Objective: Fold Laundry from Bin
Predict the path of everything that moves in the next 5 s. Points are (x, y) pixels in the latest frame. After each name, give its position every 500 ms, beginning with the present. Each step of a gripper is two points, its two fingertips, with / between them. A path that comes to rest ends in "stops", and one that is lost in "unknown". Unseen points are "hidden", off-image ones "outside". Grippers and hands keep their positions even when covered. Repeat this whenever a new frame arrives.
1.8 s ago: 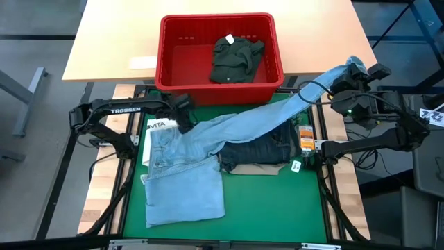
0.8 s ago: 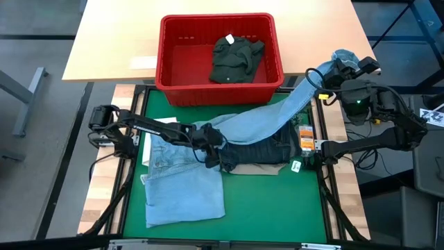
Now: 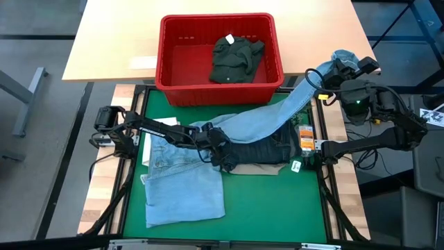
light blue jeans: (241, 122) (241, 122) (241, 122) (241, 122) (242, 126) (242, 127) (233, 132) (223, 137) (215, 141) stops
left gripper: (227, 159)/(231, 148) (223, 152)/(227, 142) (223, 148)/(225, 144) (225, 149)/(227, 146) (230, 161)/(232, 158) (231, 162)/(232, 159) (225, 155)/(226, 149) (219, 147)/(219, 139) (211, 142)/(210, 132) (216, 149)/(217, 139) (217, 151)/(218, 140)
right gripper: (336, 60)/(339, 59) (336, 60)/(339, 59) (336, 60)/(339, 59) (336, 60)/(339, 59) (348, 58)/(351, 56) (341, 59)/(343, 58) (301, 86)/(302, 84) (261, 114)/(261, 111) (228, 138)/(227, 135) (226, 143)/(225, 140) (225, 145)/(224, 142)

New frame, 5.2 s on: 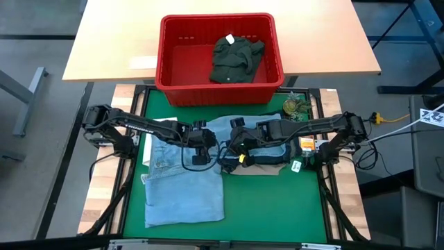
left gripper: (216, 150)/(216, 140) (217, 144)/(218, 140) (221, 130)/(221, 127) (229, 109)/(229, 107) (225, 106)/(225, 103) (217, 109)/(217, 107) (215, 112)/(215, 109) (213, 112)/(213, 110) (212, 115)/(212, 112) stops
right gripper: (225, 145)/(224, 142) (225, 145)/(224, 142) (232, 138)/(231, 135) (249, 125)/(248, 122) (238, 130)/(237, 127) (223, 138)/(223, 135) (220, 140)/(220, 138) (231, 142)/(230, 136) (243, 154)/(241, 145) (248, 163)/(245, 154) (255, 163)/(253, 156)

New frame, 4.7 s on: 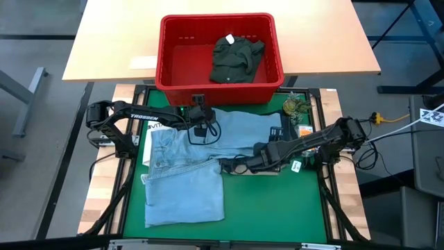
left gripper: (212, 115)/(212, 112) (213, 120)/(213, 117) (213, 124)/(213, 120) (213, 126)/(213, 119) (213, 127)/(213, 118) (214, 134)/(214, 123) (216, 143)/(217, 133) (219, 153)/(220, 143) (220, 159)/(220, 153) (218, 161)/(218, 158) (216, 162)/(217, 159)
right gripper: (248, 165)/(246, 156) (260, 162)/(257, 155) (268, 160)/(266, 154) stops

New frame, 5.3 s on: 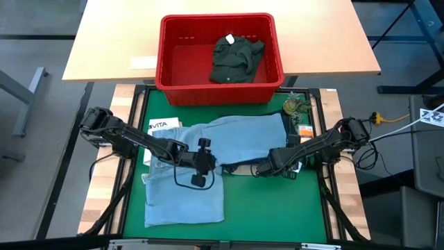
left gripper: (216, 162)/(216, 160) (215, 158)/(216, 156) (214, 162)/(215, 151) (214, 162)/(215, 151) (214, 162)/(215, 151) (214, 162)/(215, 151) (214, 162)/(215, 151) (214, 161)/(215, 151) (212, 158)/(213, 148) (209, 149)/(211, 138) (209, 135)/(212, 124)
right gripper: (271, 161)/(269, 156) (273, 162)/(271, 153) (280, 147)/(278, 137) (280, 126)/(283, 117) (280, 122)/(284, 113) (277, 120)/(282, 113) (277, 118)/(279, 114) (275, 114)/(276, 112) (264, 118)/(269, 111) (255, 122)/(264, 112) (256, 121)/(264, 111)

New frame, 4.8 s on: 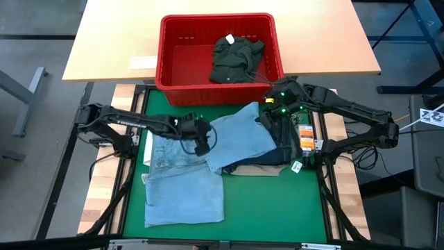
light blue jeans: (214, 140) (214, 140) (214, 140) (213, 139) (213, 138) (210, 138) (206, 139) (202, 140) stops
left gripper: (207, 138)/(210, 128) (211, 129)/(214, 119) (213, 129)/(216, 120) (216, 126)/(218, 120) (219, 123)/(220, 119) (218, 123)/(219, 120) (214, 126)/(214, 123) (211, 130)/(211, 128) (214, 139)/(214, 137) (216, 149)/(217, 147) (223, 149)/(224, 147)
right gripper: (255, 121)/(264, 111) (256, 120)/(264, 110) (256, 119)/(264, 110) (257, 118)/(264, 109) (257, 117)/(265, 107) (250, 118)/(258, 110) (239, 120)/(245, 114) (228, 123)/(234, 118) (220, 124)/(226, 119) (212, 126)/(218, 120) (211, 125)/(216, 119)

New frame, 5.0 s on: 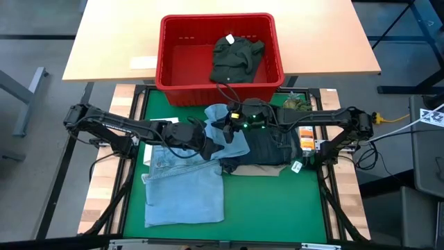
light blue jeans: (199, 141) (198, 141) (194, 143) (187, 145) (184, 147) stops
left gripper: (223, 149)/(224, 147) (219, 149)/(219, 147) (203, 158)/(203, 156) (182, 167)/(183, 164) (169, 170)/(171, 167) (166, 169)/(169, 166) (164, 170)/(170, 163) (163, 168)/(170, 160) (161, 155)/(166, 145) (163, 146)/(166, 135) (165, 144)/(168, 133)
right gripper: (211, 125)/(216, 119) (211, 126)/(216, 121) (199, 135)/(203, 130) (182, 149)/(185, 143) (168, 151)/(172, 146) (168, 150)/(172, 145) (169, 151)/(172, 144) (172, 152)/(173, 143) (191, 161)/(193, 150) (202, 182)/(202, 170) (204, 186)/(203, 174)

